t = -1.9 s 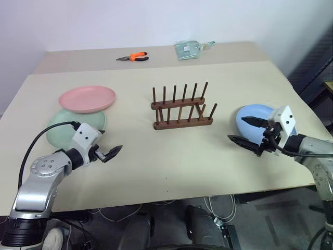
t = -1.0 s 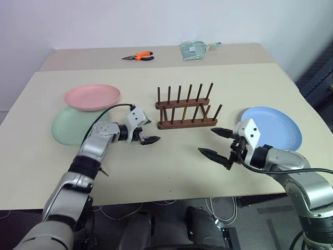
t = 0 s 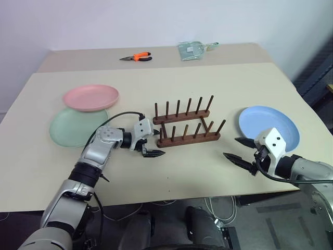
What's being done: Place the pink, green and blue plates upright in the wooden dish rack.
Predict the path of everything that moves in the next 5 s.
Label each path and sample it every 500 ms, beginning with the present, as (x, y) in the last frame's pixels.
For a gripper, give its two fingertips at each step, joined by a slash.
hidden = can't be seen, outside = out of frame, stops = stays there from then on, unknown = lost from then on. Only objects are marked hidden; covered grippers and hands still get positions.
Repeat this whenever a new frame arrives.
wooden dish rack: (187, 124) (189, 123) (183, 111) (184, 107) (184, 107) (183, 107) stops
pink plate: (91, 97) (94, 97) (88, 99) (89, 98) (89, 95) (120, 71) (171, 64) (193, 62) (210, 52) (212, 72) (209, 86)
green plate: (79, 127) (82, 126) (76, 129) (77, 128) (77, 128) (74, 126) stops
left gripper: (166, 153)/(160, 132) (172, 152)/(169, 145) (165, 135)/(161, 132) (98, 88)/(86, 96) (80, 102)/(75, 107) (98, 80)/(98, 84) (143, 67)/(142, 72) (144, 47)/(129, 55) (168, 111)/(154, 98) (176, 135)/(164, 117) (131, 114)/(113, 109)
right gripper: (223, 153)/(234, 139) (212, 142)/(217, 138) (205, 130)/(210, 125) (193, 140)/(203, 124) (189, 140)/(203, 122) (189, 117)/(205, 91) (184, 107)/(190, 83) (194, 97)/(193, 87) (209, 67)/(212, 65) (212, 70)/(217, 69) (214, 62)/(233, 42)

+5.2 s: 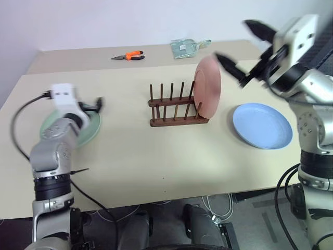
pink plate: (208, 87) (214, 89) (213, 88) (209, 87) stops
green plate: (70, 127) (78, 123) (117, 99) (164, 71) (171, 66) (188, 60) (191, 78) (198, 89) stops
blue plate: (262, 126) (269, 130) (268, 129) (263, 126) (263, 126) (265, 127) (264, 127) (266, 127) (265, 126) (270, 99) (246, 11)
left gripper: (101, 97)/(78, 102) (65, 132)/(63, 135) (90, 98)/(90, 102) (118, 47)/(109, 56) (104, 35)/(82, 45) (158, 132)/(141, 116) (166, 138)/(149, 121) (171, 142)/(156, 124) (178, 143)/(163, 124) (174, 144)/(160, 125) (158, 145)/(144, 127)
right gripper: (214, 53)/(243, 21) (165, 119)/(175, 84) (162, 128)/(167, 96) (162, 108)/(162, 86) (168, 87)/(169, 82) (185, 54)/(190, 54) (192, 57)/(199, 55) (218, 56)/(235, 45) (243, 141)/(258, 125) (255, 108)/(261, 103) (248, 7)/(253, 7)

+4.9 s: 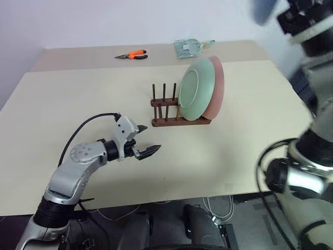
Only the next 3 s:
green plate: (197, 90) (196, 90) (195, 90) (197, 90) (196, 89) (190, 89) (186, 89)
blue plate: (268, 0) (156, 57) (161, 78) (161, 89) stops
left gripper: (161, 145)/(148, 127) (145, 144)/(130, 129) (145, 144)/(130, 129) (155, 147)/(140, 130) (176, 151)/(164, 131) (174, 152)/(161, 132) (169, 149)/(155, 131)
right gripper: (272, 0)/(276, 0) (153, 36)/(159, 36) (157, 57)/(162, 57) (193, 61)/(199, 55) (211, 117)/(214, 114) (198, 103)/(200, 99) (213, 118)/(215, 116)

